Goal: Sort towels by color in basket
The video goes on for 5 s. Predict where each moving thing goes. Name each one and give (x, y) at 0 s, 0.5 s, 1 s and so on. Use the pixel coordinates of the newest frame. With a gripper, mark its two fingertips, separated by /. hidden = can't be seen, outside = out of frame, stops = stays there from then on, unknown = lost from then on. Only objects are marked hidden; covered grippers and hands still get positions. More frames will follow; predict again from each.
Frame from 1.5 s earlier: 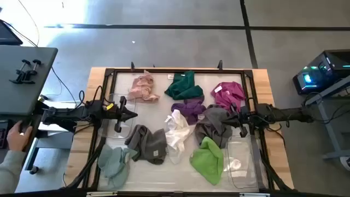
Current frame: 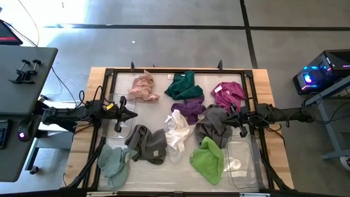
light pink towel: (143, 88) (143, 88) (143, 88) (143, 88) (143, 88) (142, 89) (145, 90) (151, 93) (146, 100) (135, 110) (124, 120)
robot's left gripper: (138, 116)/(138, 116) (138, 115)/(138, 115) (133, 102)/(133, 102) (147, 80)/(147, 80) (151, 86)/(155, 92) (145, 84)/(150, 91) (142, 89)/(146, 93) (150, 92)/(150, 92) (156, 90)/(156, 90) (132, 99)/(132, 100) (121, 109)/(121, 109)

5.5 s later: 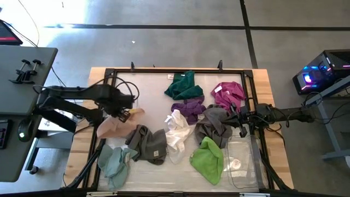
light pink towel: (120, 124) (120, 117) stops
robot's left gripper: (115, 113)/(115, 113) (117, 103)/(119, 105) (118, 102)/(123, 106) (124, 111)/(125, 112) (131, 110)/(132, 112) (120, 113)/(123, 115) (123, 116)/(123, 116) (125, 114)/(128, 116) (127, 112)/(130, 114) (124, 113)/(125, 114) (127, 105)/(129, 107)

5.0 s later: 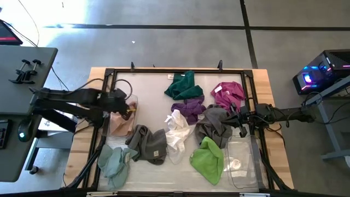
white towel: (177, 135) (177, 135) (177, 135) (178, 135) (181, 133) (173, 121) (140, 106) (125, 112) (123, 120) (120, 122) (120, 124)
robot's left gripper: (127, 105)/(129, 107) (159, 117)/(159, 122) (171, 121)/(171, 127) (178, 127)/(178, 137) (179, 129)/(179, 131) (175, 122)/(175, 122) (140, 101)/(140, 101) (125, 111)/(125, 111) (124, 118)/(124, 119) (119, 114)/(119, 114) (124, 118)/(125, 123)

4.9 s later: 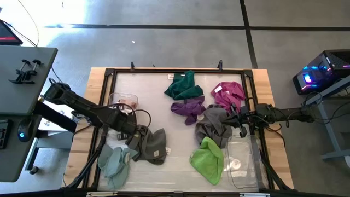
robot's left gripper: (124, 119)/(125, 123) (124, 113)/(126, 120) (114, 116)/(116, 118) (121, 116)/(122, 116) (118, 104)/(120, 106) (124, 111)/(124, 111) (126, 107)/(127, 108) (158, 104)/(159, 107) (172, 122)/(172, 125) (173, 121)/(173, 124) (173, 116)/(174, 118)
robot's right gripper: (221, 122)/(221, 122) (221, 122)/(221, 122) (221, 122)/(221, 122) (221, 122)/(221, 122) (221, 122)/(221, 122) (221, 122)/(221, 122) (221, 122)/(221, 122) (221, 122)/(221, 122) (221, 120)/(221, 120) (219, 100)/(219, 100) (205, 105)/(206, 103)

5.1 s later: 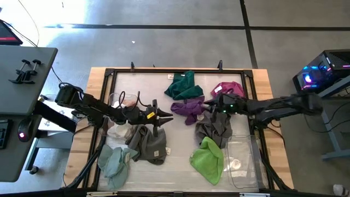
dark purple towel: (189, 109) (187, 109) (185, 109) (198, 122) (226, 147) (240, 162) (240, 157) (240, 157) (241, 157) stops
robot's right gripper: (201, 107)/(202, 103) (186, 113)/(187, 107) (183, 113)/(183, 112) (193, 121)/(193, 121) (231, 156)/(232, 156) (238, 157)/(239, 157) (238, 156)/(240, 155) (240, 160)/(245, 157) (242, 160)/(242, 159) (238, 154)/(242, 150) (225, 139)/(228, 135)

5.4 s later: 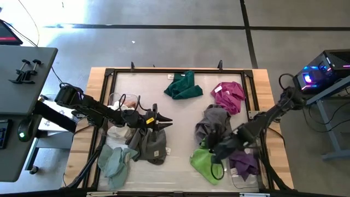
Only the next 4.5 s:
gray towel: (214, 126) (214, 127) (214, 127) (209, 126) (202, 123) (196, 121) (188, 120) (185, 122) stops
robot's left gripper: (173, 122)/(173, 124) (172, 123)/(172, 126) (172, 121)/(172, 124) (172, 118)/(172, 121) (172, 117)/(172, 120) (173, 118)/(173, 121) (179, 121)/(180, 124) (176, 115)/(177, 117) stops
robot's right gripper: (203, 147)/(203, 142) (197, 134)/(198, 131) (205, 125)/(206, 120) (210, 128)/(211, 119) (207, 130)/(208, 123) (194, 117)/(194, 116) (186, 114)/(187, 113) (181, 120)/(182, 115) (190, 121)/(192, 114) (185, 125)/(186, 120)

